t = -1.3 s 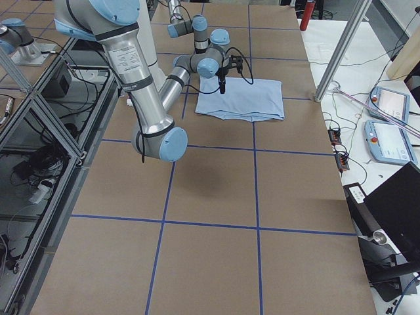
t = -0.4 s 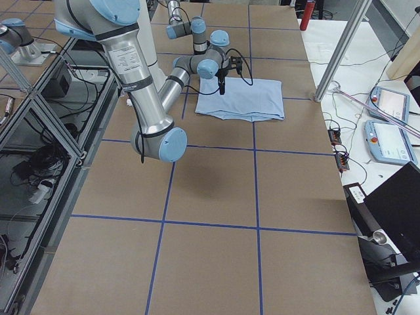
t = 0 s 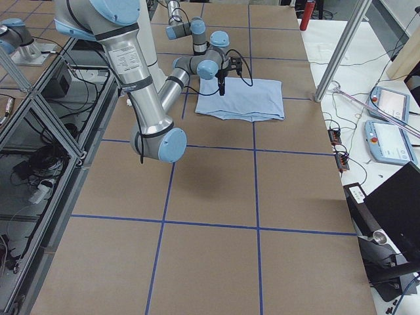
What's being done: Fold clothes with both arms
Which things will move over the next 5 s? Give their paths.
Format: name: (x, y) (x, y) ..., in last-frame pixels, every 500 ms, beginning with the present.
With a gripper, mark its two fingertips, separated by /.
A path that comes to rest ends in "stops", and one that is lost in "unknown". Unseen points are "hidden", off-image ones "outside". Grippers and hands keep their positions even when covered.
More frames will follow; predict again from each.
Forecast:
robot's left gripper: (200, 75)/(206, 80) (199, 76)/(205, 80) (202, 79)/(203, 79) (201, 74)/(201, 74) stops
robot's right gripper: (221, 82)/(222, 95) (221, 82)/(222, 95) (221, 82)/(222, 95) (218, 85)/(218, 98) (207, 91)/(202, 102) (201, 99)/(196, 110) (198, 103)/(192, 114) (198, 104)/(192, 114) (201, 106)/(194, 117) (201, 105)/(195, 115) (200, 108)/(198, 110)

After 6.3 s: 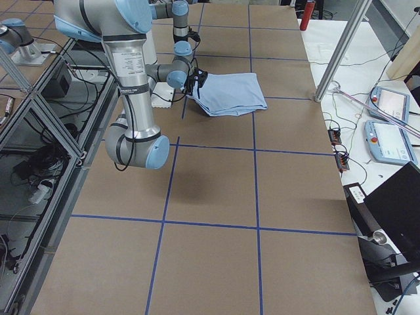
light blue shirt: (227, 93) (230, 93) (233, 94) (236, 94) (240, 94) stops
robot's left gripper: (182, 68)/(182, 68) (188, 63)/(188, 63) (208, 59)/(208, 60) (229, 64)/(229, 64) (252, 62)/(254, 64) (257, 56)/(263, 61) (264, 32)/(266, 38) outside/(269, 1) outside outside outside
robot's right gripper: (191, 95)/(191, 95) (192, 91)/(191, 92) (219, 89)/(219, 90) (244, 90)/(244, 91) (259, 96)/(258, 99) (269, 90)/(265, 101) (278, 100)/(279, 113) (285, 148)/(292, 165) (264, 185)/(270, 207) (237, 190)/(239, 214) (231, 186)/(230, 210)

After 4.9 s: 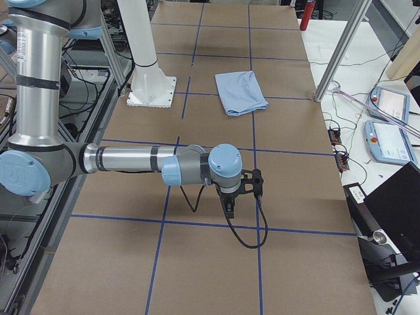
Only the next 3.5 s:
robot's left gripper: outside outside outside outside outside stops
robot's right gripper: (230, 188)/(231, 212) (228, 188)/(225, 211) (226, 197)/(222, 220) (226, 196)/(223, 219) (226, 196)/(223, 219) (228, 195)/(225, 218) stops

